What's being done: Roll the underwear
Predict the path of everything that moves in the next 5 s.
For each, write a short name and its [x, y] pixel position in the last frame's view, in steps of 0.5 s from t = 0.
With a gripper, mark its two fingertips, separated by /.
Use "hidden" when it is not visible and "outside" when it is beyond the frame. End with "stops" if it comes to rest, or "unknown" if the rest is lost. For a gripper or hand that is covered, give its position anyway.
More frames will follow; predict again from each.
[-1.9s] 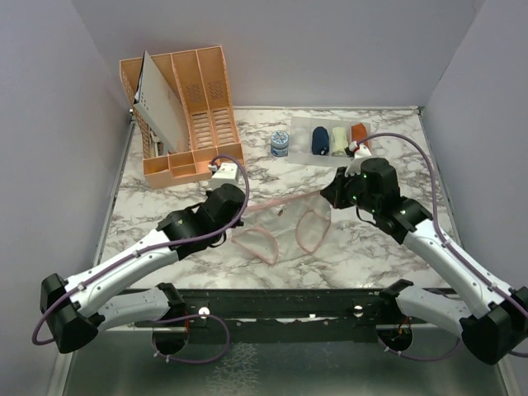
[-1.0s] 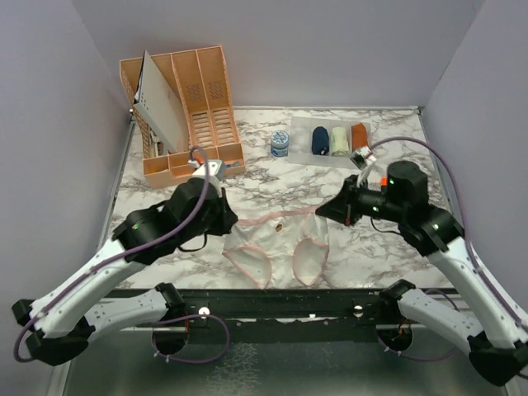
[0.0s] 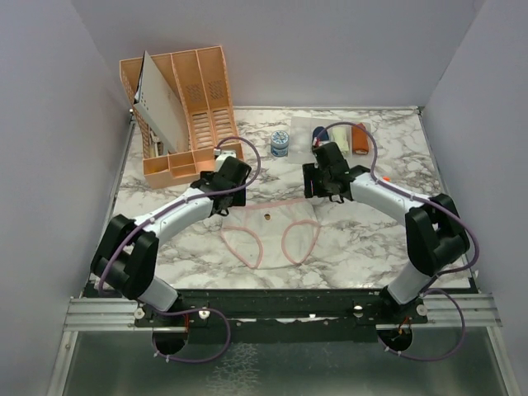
robot's left gripper: [211, 198]/[235, 198] [237, 202]/[259, 203] [231, 217]/[252, 217] [232, 205]/[255, 205] [220, 226]/[244, 222] [210, 230]/[236, 223] [206, 235]/[229, 227] [214, 226]/[225, 220] [221, 227]/[227, 223] [223, 227]/[223, 227] [225, 228]/[225, 228]
robot's right gripper: [306, 192]/[322, 190] [291, 204]/[300, 204] [304, 210]/[313, 209] [294, 211]/[302, 210] [307, 219]/[317, 219] [293, 214]/[301, 214] [276, 222]/[282, 221] [271, 220]/[276, 219] [260, 214]/[265, 213] [238, 212]/[246, 210] [225, 208]/[235, 207]

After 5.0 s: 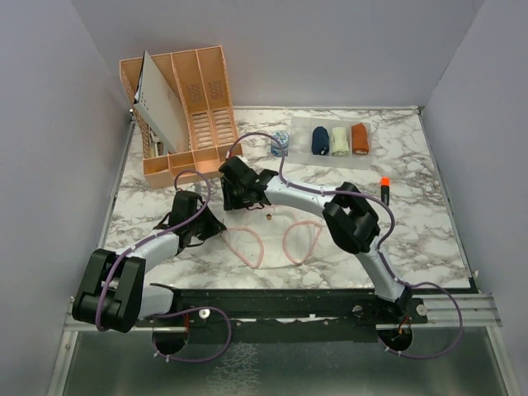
white underwear with pink trim: [271, 232] [271, 233] [272, 235] [273, 235] [277, 233] [283, 232] [288, 230] stops
robot's left gripper: [225, 228]/[225, 228] [225, 228]/[225, 228] [223, 231]/[223, 231] [232, 229]/[232, 229] [247, 220]/[247, 220] [279, 217]/[279, 217] [304, 218]/[304, 218] [312, 219]/[312, 219] [310, 225]/[326, 223] [284, 240]/[301, 240] [267, 246]/[286, 246]
robot's right gripper: [225, 209]/[236, 207] [222, 208]/[230, 207] [227, 208]/[227, 208] [228, 214]/[228, 214] [242, 196]/[242, 196] [271, 191]/[271, 191] [294, 190]/[294, 190] [301, 194]/[302, 194] [304, 185]/[310, 185] [306, 195]/[311, 195] [306, 205]/[310, 205]

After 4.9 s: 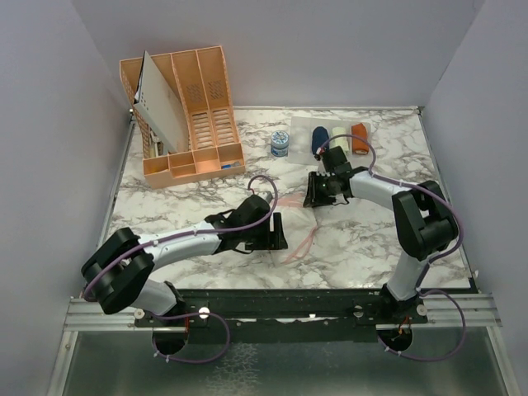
white underwear with pink trim: [290, 229] [291, 228] [291, 227] [291, 226] [291, 225] [291, 223] [290, 218] stops
robot's left gripper: [268, 247]/[287, 247] [265, 247]/[284, 247] [263, 249]/[282, 249] [263, 249]/[282, 249] [263, 249]/[282, 249] [265, 247]/[284, 248] [269, 246]/[286, 247] [260, 244]/[281, 245] [260, 207]/[280, 205] [279, 200]/[290, 200] [264, 198]/[272, 198]
robot's right gripper: [305, 205]/[311, 205] [306, 202]/[306, 202] [302, 197]/[304, 197] [304, 202]/[308, 202] [306, 198]/[306, 198] [296, 188]/[297, 188] [293, 188]/[294, 188] [295, 182]/[300, 181] [300, 197]/[300, 197] [299, 202]/[299, 202] [305, 206]/[305, 206]

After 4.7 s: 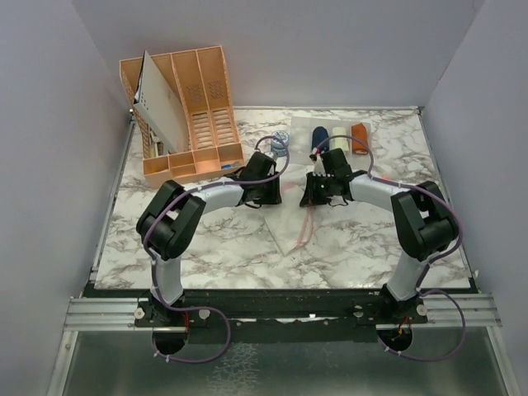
white underwear with pink trim: [289, 216] [285, 215] [281, 215] [280, 215] [279, 216] [278, 217] [278, 216] [281, 217] [292, 238] [294, 243] [294, 243]
robot's left gripper: [271, 201]/[280, 201] [262, 197]/[270, 197] [261, 200]/[270, 200] [260, 201]/[269, 201] [259, 202]/[268, 203] [248, 188]/[269, 188] [233, 228]/[253, 226] [232, 238]/[253, 235] [230, 239]/[251, 237] [241, 239]/[262, 239] [268, 240]/[287, 245]
robot's right gripper: [301, 205]/[301, 205] [305, 206]/[305, 206] [284, 220]/[284, 220] [291, 245]/[291, 245] [279, 262]/[279, 262] [286, 215]/[287, 215] [277, 187]/[277, 187] [281, 179]/[281, 179] [315, 217]/[315, 217] [327, 208]/[329, 208] [314, 222]/[314, 222]

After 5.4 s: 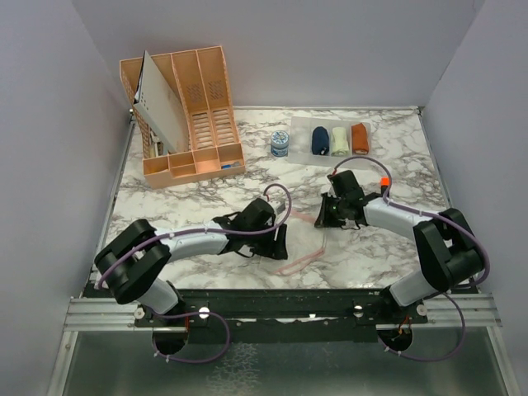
white underwear with pink trim: [295, 243] [296, 242] [296, 242] [296, 242] [300, 238] [303, 233] [303, 232] [303, 232] [303, 231] [299, 228] [294, 229]
robot's left gripper: [273, 253]/[287, 257] [278, 253]/[293, 256] [272, 244]/[292, 248] [261, 240]/[283, 244] [250, 239]/[271, 241] [254, 232]/[274, 231] [298, 215]/[306, 215] [305, 225]/[310, 223] [304, 223]/[312, 220] [291, 215]/[300, 211] [263, 216]/[272, 211]
robot's right gripper: [317, 224]/[317, 224] [318, 218]/[322, 218] [321, 233]/[332, 235] [322, 233]/[327, 234] [328, 229]/[328, 229] [325, 212]/[325, 212] [325, 210]/[325, 210] [325, 211]/[325, 211] [318, 211]/[318, 211] [314, 203]/[314, 203] [291, 205]/[291, 205]

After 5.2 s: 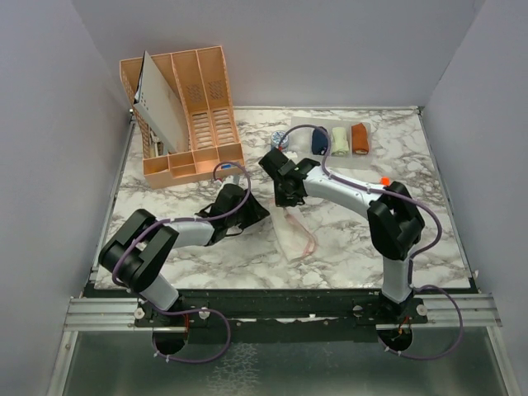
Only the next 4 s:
white underwear with pink trim: [292, 231] [289, 234] [289, 235] [285, 236] stops
robot's left gripper: [259, 217]/[268, 212] [256, 214]/[262, 210] [257, 214]/[261, 212] [259, 213]/[261, 212] [255, 215]/[258, 213] [247, 208]/[261, 200] [253, 212]/[267, 206] [257, 211]/[263, 209] [260, 209]/[262, 208]
robot's right gripper: [284, 205]/[284, 205] [275, 217]/[275, 217] [273, 218]/[273, 218] [266, 222]/[266, 222] [259, 224]/[267, 222] [280, 219]/[285, 219] [275, 223]/[278, 223] [274, 231]/[276, 230] [277, 238]/[278, 238]

